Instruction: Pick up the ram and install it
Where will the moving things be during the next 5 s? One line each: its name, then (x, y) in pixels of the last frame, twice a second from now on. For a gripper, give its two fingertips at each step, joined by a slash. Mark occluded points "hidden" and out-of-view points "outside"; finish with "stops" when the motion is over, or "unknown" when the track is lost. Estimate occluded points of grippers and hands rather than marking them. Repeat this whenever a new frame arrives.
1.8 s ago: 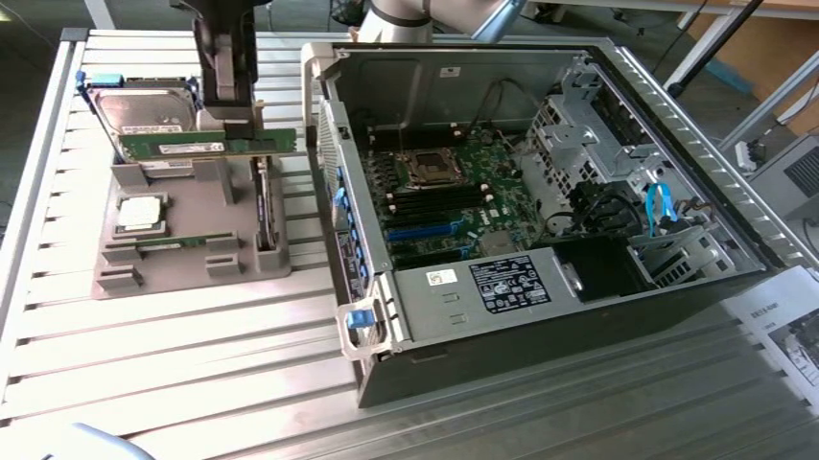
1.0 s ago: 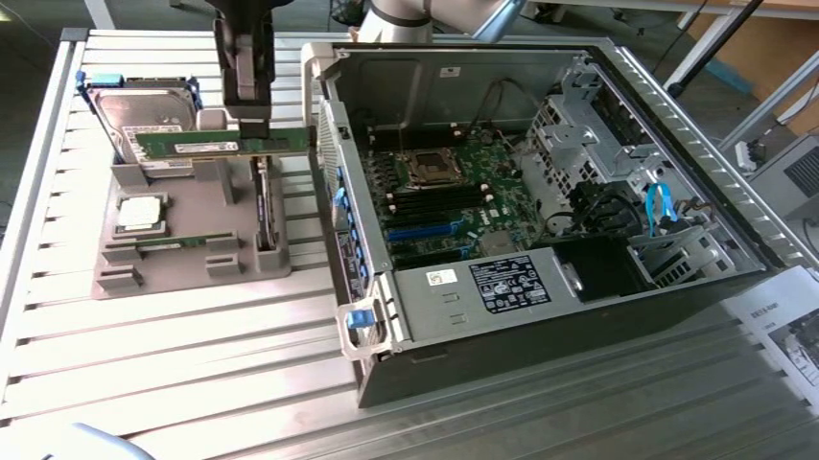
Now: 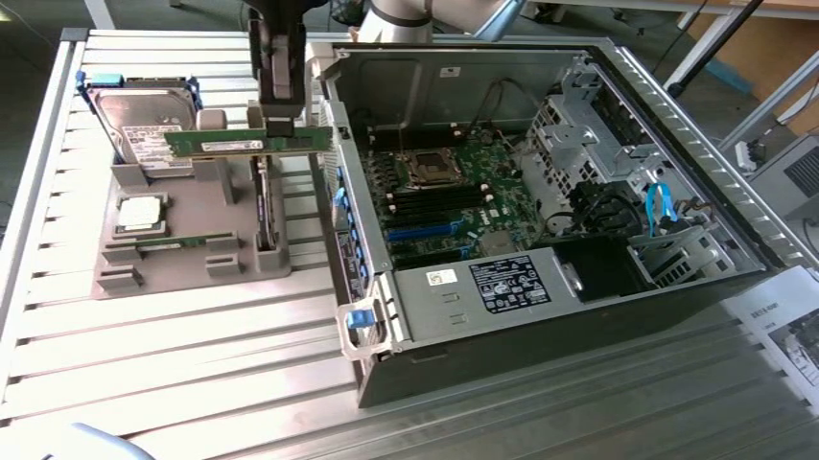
green RAM stick: (250, 142) (259, 141) (268, 140) (277, 140) (285, 140) (295, 139) (307, 138) (317, 138) (326, 138) (336, 137) (345, 136)
black robot gripper: (280, 134)/(280, 129) (289, 134)/(289, 129) (298, 134)/(298, 129) (307, 134)/(307, 128) (317, 133)/(316, 128) (327, 132)/(326, 127) (338, 132)/(337, 126) (347, 131)/(346, 126) (357, 130)/(356, 125) (366, 130)/(365, 125) (375, 130)/(374, 124)

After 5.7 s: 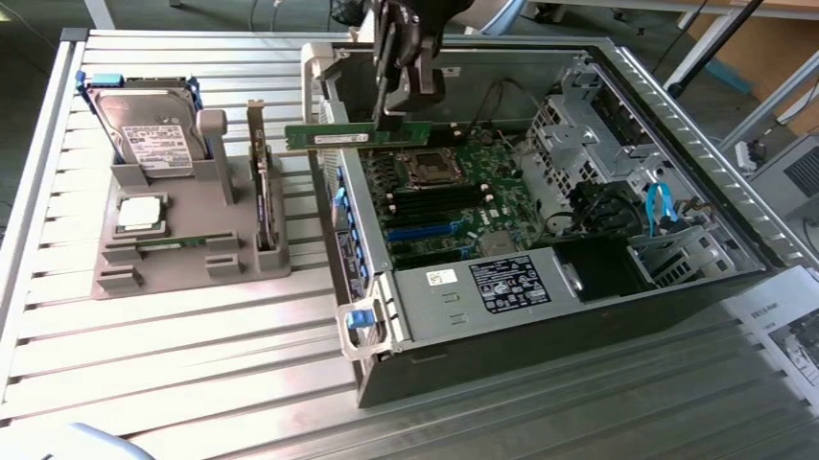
green RAM stick: (358, 135) (368, 135) (379, 135) (389, 134) (400, 134) (411, 133) (422, 132) (432, 132) (440, 132) (449, 131) (457, 130)
black robot gripper: (388, 129)/(386, 124) (398, 129)/(396, 124) (407, 128)/(406, 123) (417, 128)/(416, 123) (428, 127)/(427, 122) (440, 127)/(438, 122) (452, 126)/(449, 121) (461, 125)/(458, 120) (469, 125)/(467, 120) (478, 125)/(475, 119) (486, 124)/(484, 119)

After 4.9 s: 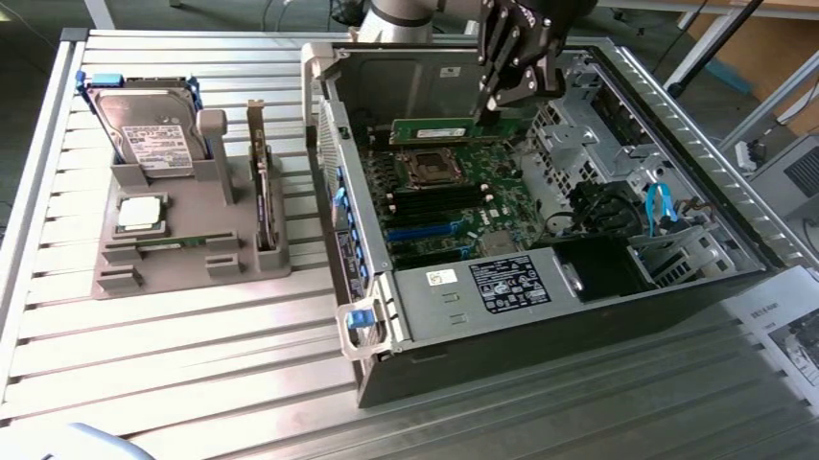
green RAM stick: (456, 130) (463, 130) (470, 129) (477, 129) (484, 128) (485, 128) (484, 127) (482, 124) (481, 121) stops
black robot gripper: (485, 124)/(482, 119) (492, 123)/(490, 118) (500, 123)/(497, 118) (507, 122)/(504, 117) (513, 122)/(511, 116) (514, 121)/(512, 116) (514, 121)/(511, 116) (512, 118)/(509, 112) (510, 114)/(508, 109) stops

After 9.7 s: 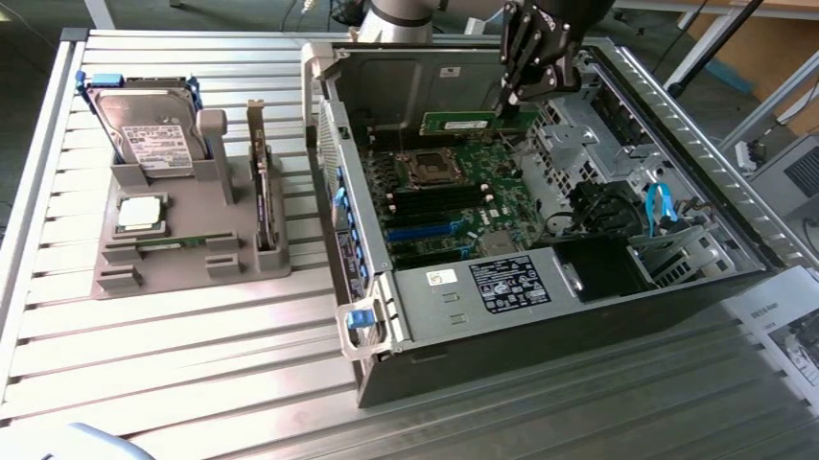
green RAM stick: (480, 121) (478, 125) (476, 128) (475, 132) (474, 135) (473, 138) (472, 138) (471, 135) stops
black robot gripper: (508, 116)/(505, 111) (506, 120)/(504, 115) (505, 123)/(502, 118) (503, 126)/(500, 121) (501, 130)/(499, 125) (500, 133)/(497, 128) (498, 133)/(496, 127) (497, 130)/(494, 125) stops

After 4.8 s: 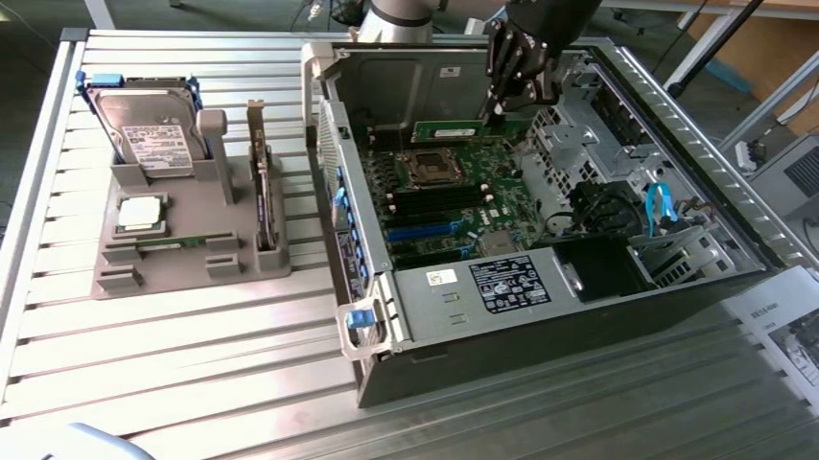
green RAM stick: (470, 130) (470, 130) (468, 132) (467, 137) (464, 143) (462, 147) (460, 152) (458, 156) (457, 160) (455, 164) (454, 167)
black robot gripper: (495, 125)/(493, 120) (495, 125)/(493, 120) (494, 126)/(491, 121) (492, 132)/(490, 127) (489, 137)/(487, 132) (486, 142)/(484, 137) (484, 147)/(482, 142) (482, 151)/(479, 146) (480, 155)/(477, 150) (478, 158)/(476, 153) (477, 162)/(475, 157)

